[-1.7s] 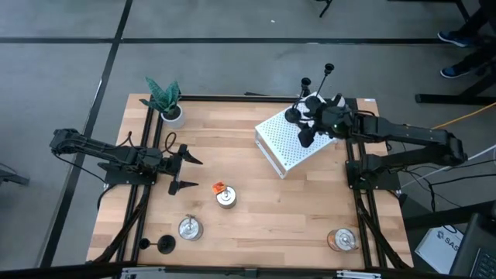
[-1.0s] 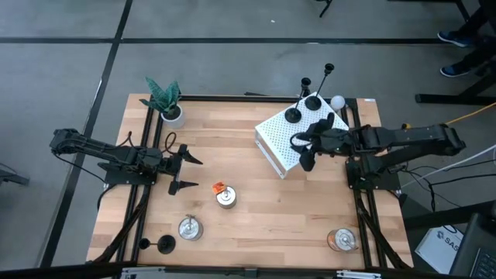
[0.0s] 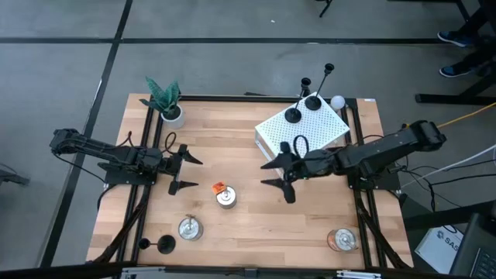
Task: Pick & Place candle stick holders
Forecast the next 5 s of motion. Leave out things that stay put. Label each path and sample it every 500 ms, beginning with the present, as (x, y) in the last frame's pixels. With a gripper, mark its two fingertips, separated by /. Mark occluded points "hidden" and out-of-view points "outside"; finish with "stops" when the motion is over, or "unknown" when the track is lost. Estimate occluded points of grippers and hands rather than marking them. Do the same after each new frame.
robot's left gripper: (203, 164)/(199, 184) (203, 164)/(199, 184) (203, 164)/(199, 184) (203, 164)/(199, 184) (203, 164)/(199, 184) (204, 161)/(200, 181) (202, 158)/(195, 179) (198, 173)/(184, 193) (194, 178)/(177, 197) (203, 156)/(199, 176) (203, 154)/(199, 172)
robot's right gripper: (260, 183)/(260, 170) (246, 202)/(242, 189) (234, 209)/(230, 196) (234, 207)/(231, 198) (233, 204)/(232, 199) (232, 200)/(232, 199) (233, 199)/(233, 199) (233, 197)/(232, 197) (233, 197)/(232, 196) (232, 194)/(232, 193) (232, 193)/(231, 192)

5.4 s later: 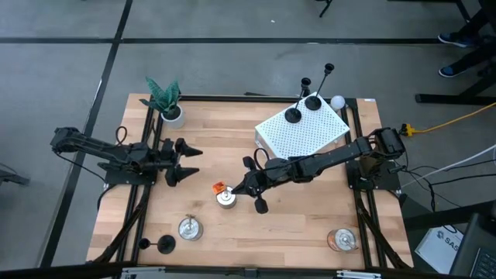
robot's left gripper: (203, 153)/(199, 170) (196, 167)/(190, 181) (190, 198)/(186, 208) (169, 223)/(168, 228) (158, 222)/(160, 224) (136, 237)/(137, 240) (143, 247)/(143, 247) (152, 224)/(152, 224) (146, 223)/(146, 223) (135, 240)/(135, 240) (142, 231)/(142, 231)

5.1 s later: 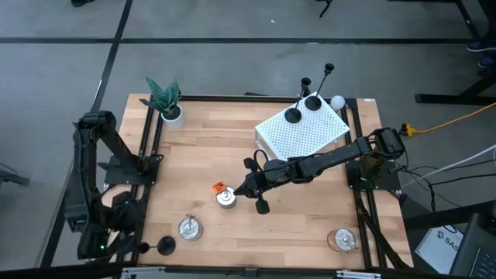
black candlestick holder: (158, 246) (158, 246) (158, 246) (158, 246) (158, 246) (158, 246) (159, 243) (161, 239) (163, 227) (178, 199) (200, 175)
robot's left gripper: (144, 226)/(144, 226) (142, 226)/(142, 226) (147, 233)/(147, 234) (142, 243)/(142, 247) (151, 242)/(152, 252) (158, 239)/(158, 251) (162, 238)/(162, 248) (162, 242)/(162, 243) (162, 222)/(162, 223) (173, 193)/(174, 194) (196, 169)/(196, 170)
robot's right gripper: (234, 195)/(234, 193) (234, 195)/(234, 193) (234, 195)/(234, 193) (234, 195)/(234, 193) (234, 194)/(234, 193) (234, 194)/(234, 193) (234, 194)/(234, 193) (234, 194)/(234, 193) (234, 194)/(234, 193) (232, 190)/(232, 189) (228, 183)/(225, 170)

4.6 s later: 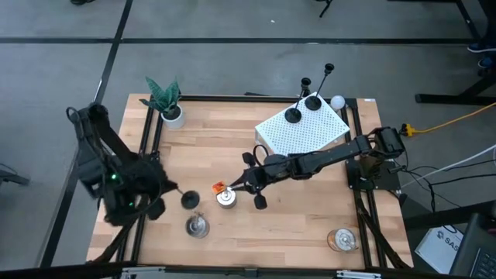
black candlestick holder: (182, 193) (205, 170) (233, 164) (233, 164) (233, 161) (233, 156) (233, 150) (242, 139) (257, 124) (268, 113) (268, 115)
robot's left gripper: (178, 186)/(178, 187) (202, 166)/(203, 167) (230, 161)/(230, 162) (230, 164)/(230, 165) (230, 161)/(231, 164) (228, 146)/(232, 153) (222, 134)/(226, 140) (204, 131)/(207, 134) stops
robot's right gripper: (231, 189)/(230, 186) (227, 181)/(225, 167) (226, 176)/(224, 162) (226, 168)/(225, 164) (227, 167)/(227, 166) (229, 161)/(229, 161) (230, 153)/(230, 152) (229, 141)/(229, 140) (251, 123)/(251, 122) (264, 111)/(264, 111) (264, 111)/(265, 111)

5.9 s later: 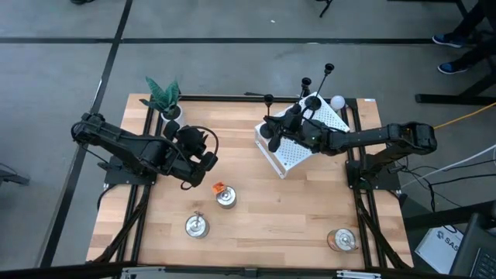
robot's right gripper: (264, 117)/(265, 116) (269, 113)/(270, 113) (268, 115)/(271, 113) (267, 122)/(273, 115) (271, 141)/(277, 131) (280, 156)/(283, 146) (285, 169)/(286, 161) (290, 178)/(290, 177) (300, 183)/(300, 183) (297, 180)/(297, 180) (304, 179)/(304, 179)

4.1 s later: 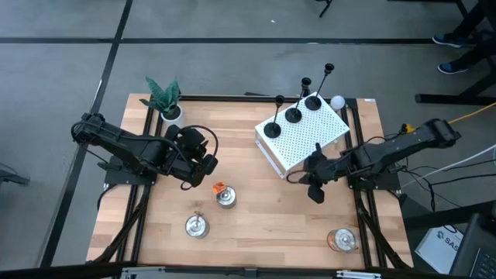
black candlestick holder: (275, 118) (275, 118) (275, 118) (275, 118) (275, 118) (275, 118) (272, 116) (267, 110) (263, 101) (261, 96) (260, 95)
black candlestick holder: (298, 103) (298, 103) (298, 103) (298, 103) (298, 103) (297, 103) (296, 102) (293, 98) (290, 93) (289, 89) (288, 88)
white perforated rack: (301, 134) (301, 134) (301, 134) (301, 134) (301, 134) (301, 134) (299, 133) (295, 129) (291, 124) (289, 121) (289, 120)
robot's right gripper: (299, 182)/(299, 182) (297, 180)/(297, 180) (305, 179)/(305, 179) (299, 176)/(299, 176) (294, 173)/(294, 173) (293, 165)/(293, 165) (282, 165)/(282, 165) (273, 162)/(273, 161) (268, 155)/(268, 155) (265, 154)/(265, 154) (264, 156)/(264, 156)

